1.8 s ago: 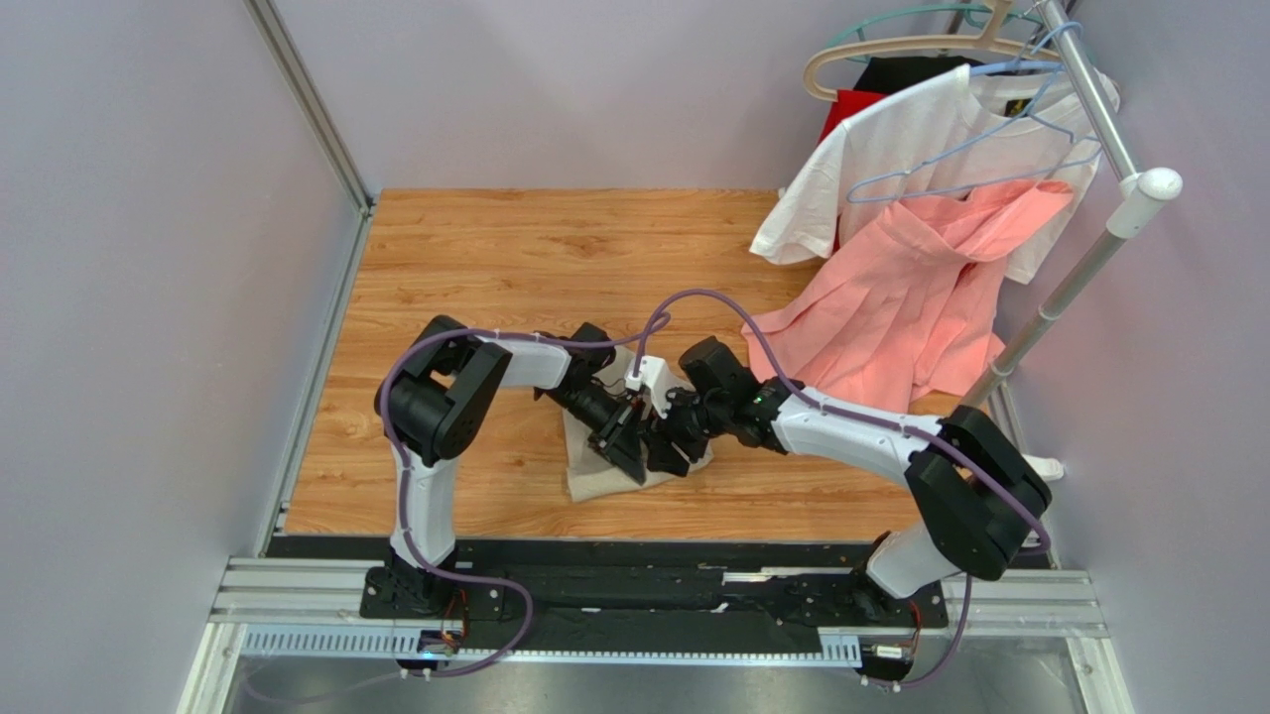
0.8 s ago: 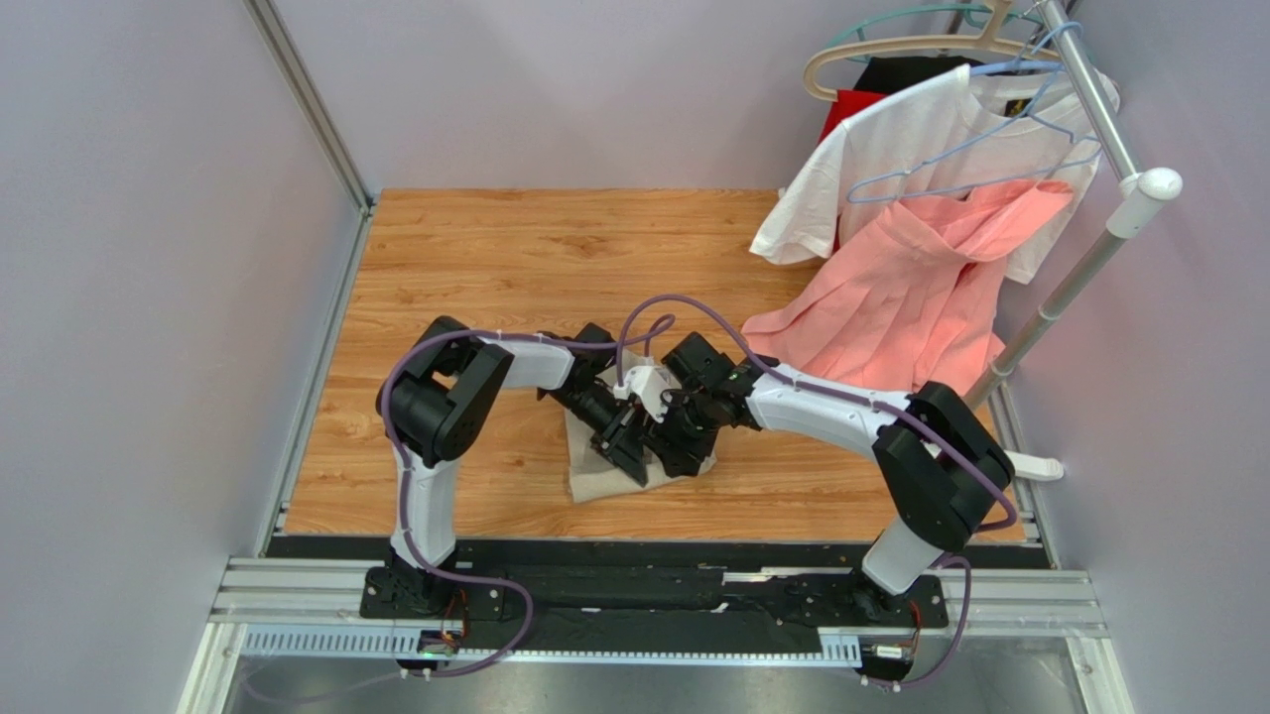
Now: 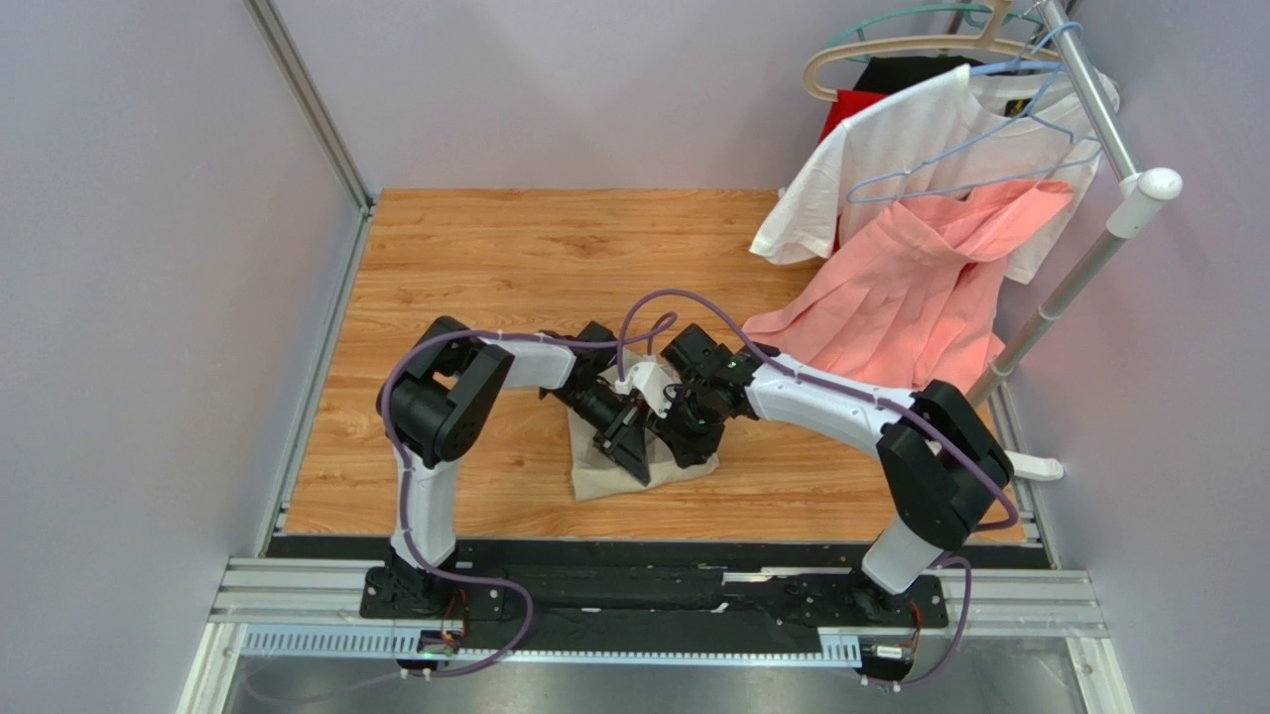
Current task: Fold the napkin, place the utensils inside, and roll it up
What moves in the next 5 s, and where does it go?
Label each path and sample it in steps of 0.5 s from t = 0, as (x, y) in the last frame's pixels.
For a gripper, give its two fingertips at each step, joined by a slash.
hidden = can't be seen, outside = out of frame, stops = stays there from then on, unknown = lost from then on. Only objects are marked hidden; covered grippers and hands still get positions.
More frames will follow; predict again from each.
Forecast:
robot's left gripper: (647, 480)/(647, 480) (647, 481)/(647, 481) (648, 481)/(648, 481) (647, 483)/(647, 483) (647, 485)/(647, 485) (643, 487)/(645, 486) (620, 462)/(639, 463) (552, 404)/(583, 402) (531, 436)/(558, 426) (551, 478)/(573, 467) (555, 470)/(574, 462)
robot's right gripper: (684, 463)/(687, 456) (684, 465)/(689, 453) (710, 448)/(727, 422) (663, 491)/(675, 462) (652, 492)/(661, 466) (648, 492)/(655, 471) (646, 496)/(653, 477) (646, 493)/(654, 475) (644, 489)/(654, 472) stops

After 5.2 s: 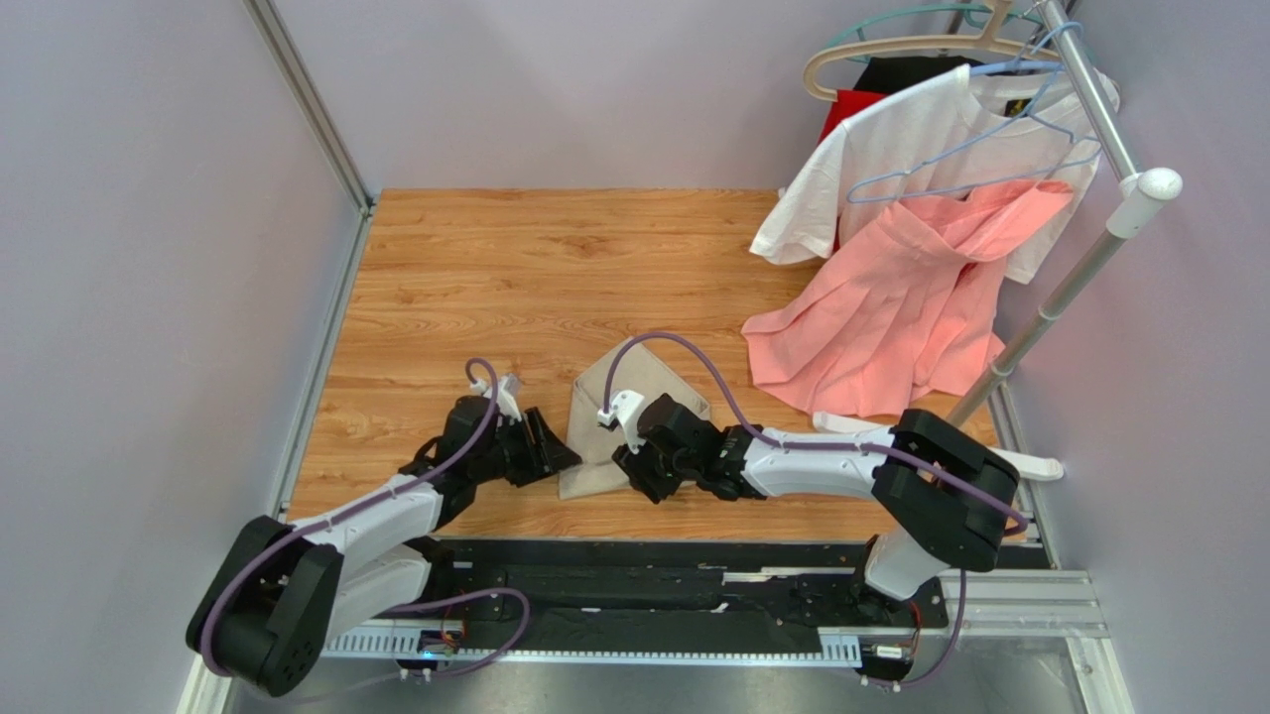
beige cloth napkin: (635, 420) (635, 420) (647, 413) (651, 406) (651, 403) (651, 403) (651, 403) (654, 408) (661, 418) (674, 422) (685, 420)
robot's left gripper: (563, 465)/(579, 458) (571, 462)/(571, 462) (578, 437)/(578, 437) (580, 437)/(580, 437) (580, 437)/(580, 437) (580, 438)/(580, 438) (580, 438)/(580, 438) (565, 430)/(582, 429) (548, 420)/(571, 419) (584, 408)/(602, 415) (608, 421)/(623, 432)
robot's right gripper: (634, 485)/(645, 470) (631, 487)/(644, 469) (640, 486)/(656, 460) (632, 489)/(644, 461) (615, 486)/(625, 458) (614, 472)/(623, 445) (614, 465)/(623, 441) (617, 460)/(620, 453) (623, 461)/(625, 456) (636, 461)/(637, 459) (646, 455)/(648, 455)

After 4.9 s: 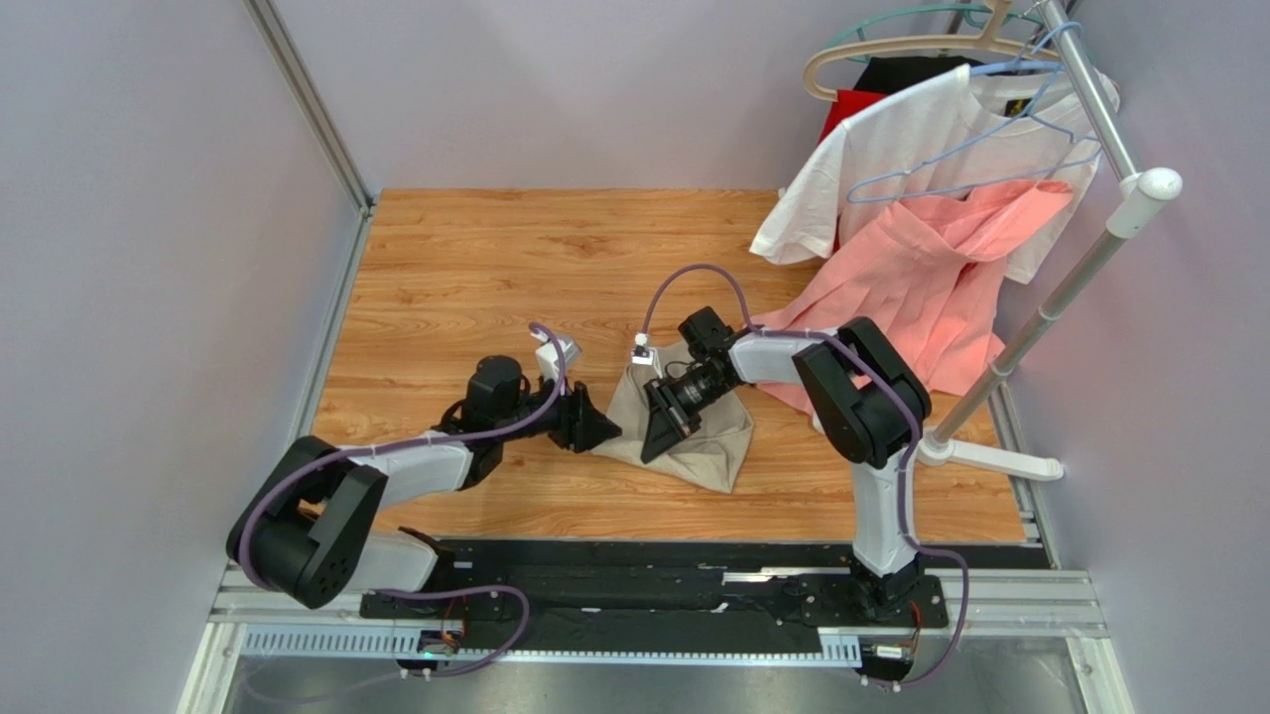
robot's left gripper: (606, 418)/(621, 429) (612, 431)/(627, 443) (616, 439)/(625, 447) (627, 436)/(627, 436) (635, 426)/(635, 426) (622, 419)/(622, 419) stops
robot's right gripper: (644, 457)/(646, 455) (651, 453)/(652, 453) (653, 453)/(654, 453) (654, 451)/(657, 451) (665, 422)/(687, 413) (681, 451)/(710, 423) (679, 467)/(705, 436) (677, 461)/(696, 439) (678, 470)/(699, 450) (681, 474)/(700, 460) (682, 475)/(691, 470)

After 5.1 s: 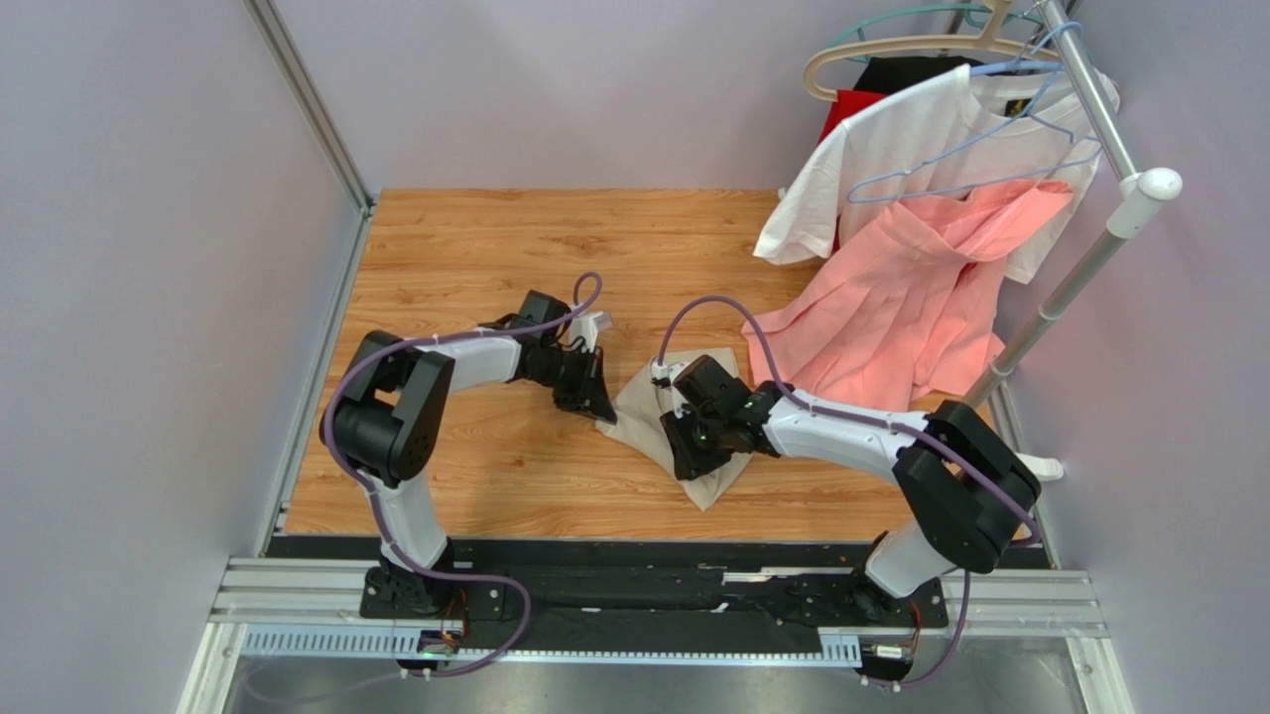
robot's left gripper: (613, 419)/(613, 419) (597, 410)/(613, 410) (584, 400)/(609, 399) (595, 399)/(616, 398) (606, 400)/(618, 399) (617, 401)/(617, 401) (610, 407)/(610, 407) stops

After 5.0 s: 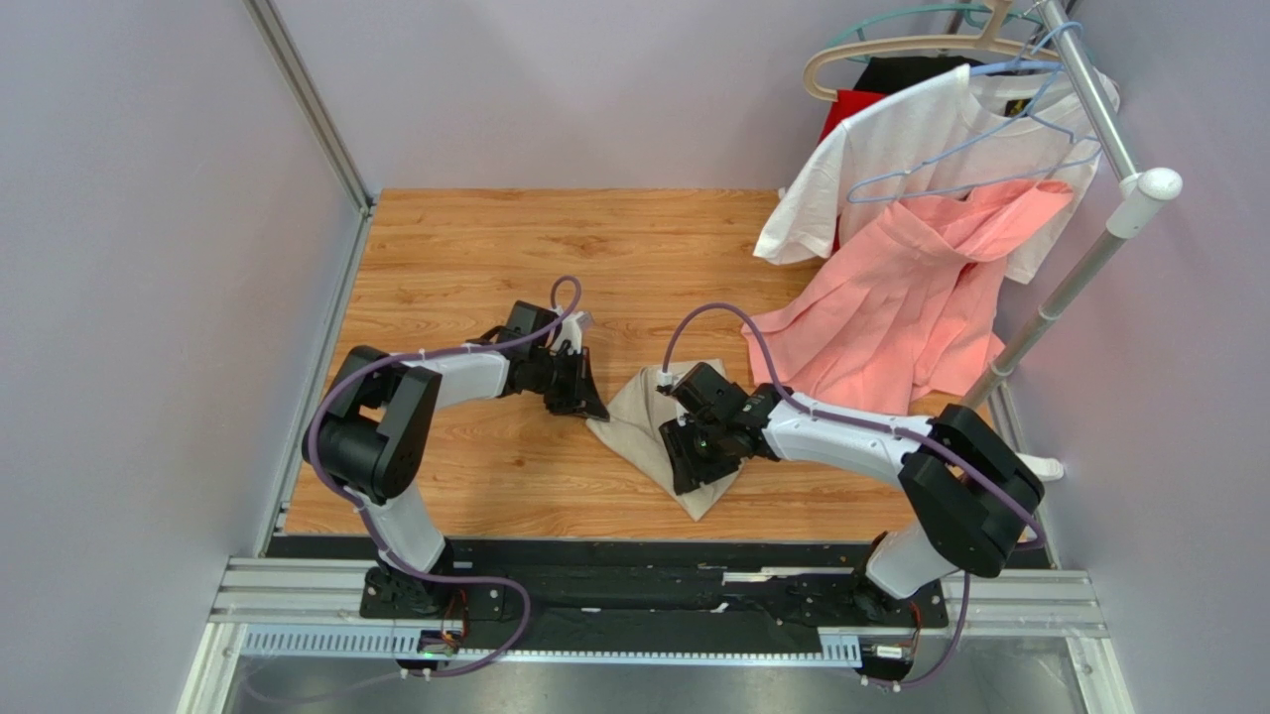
robot's left gripper: (605, 415)/(605, 415) (603, 417)/(603, 417) (601, 416)/(601, 416) (601, 416)/(601, 416) (587, 407)/(611, 404) (562, 399)/(587, 398) (579, 400)/(599, 403) (586, 413)/(602, 417) (605, 423)/(605, 423) (610, 414)/(610, 414) (610, 414)/(610, 414)
robot's right gripper: (680, 492)/(697, 484) (681, 479)/(710, 462) (636, 479)/(658, 453) (635, 475)/(650, 456) (642, 464)/(644, 462) (635, 471)/(636, 470) (641, 467)/(643, 466) (645, 462)/(646, 462) (647, 459)/(649, 458) (662, 428)/(685, 418) (690, 477)/(716, 468)

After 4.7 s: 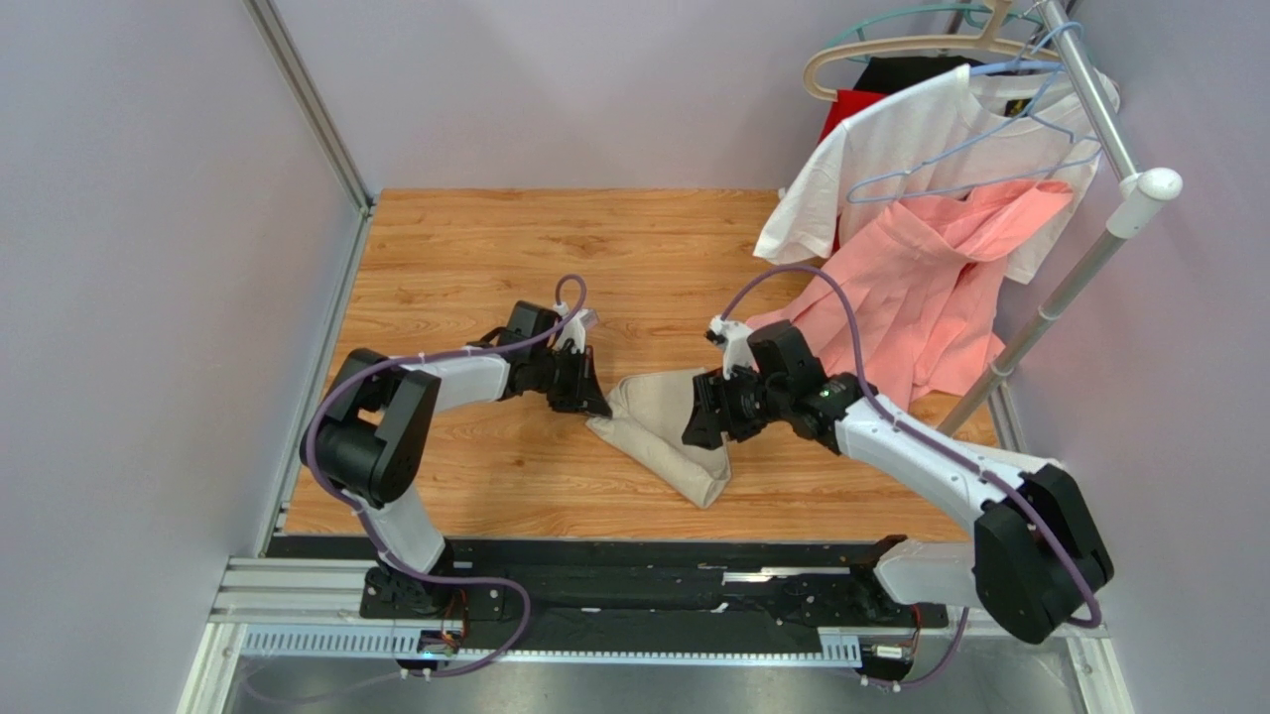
robot's left gripper: (610, 414)/(610, 414) (610, 414)/(610, 414) (610, 417)/(610, 417) (591, 394)/(617, 394) (584, 410)/(608, 412) (607, 398)/(608, 399) (617, 398)/(617, 398) (618, 400)/(618, 400) (617, 403)/(617, 403) (619, 400)/(619, 400) (593, 382)/(617, 382)
robot's right gripper: (684, 439)/(709, 428) (681, 485)/(705, 476) (698, 485)/(698, 485) (697, 486)/(698, 485) (696, 484)/(696, 484) (693, 483)/(696, 483) (706, 479)/(737, 476) (683, 475)/(716, 459) (659, 478)/(687, 452) (660, 482)/(685, 460) (664, 475)/(671, 470)

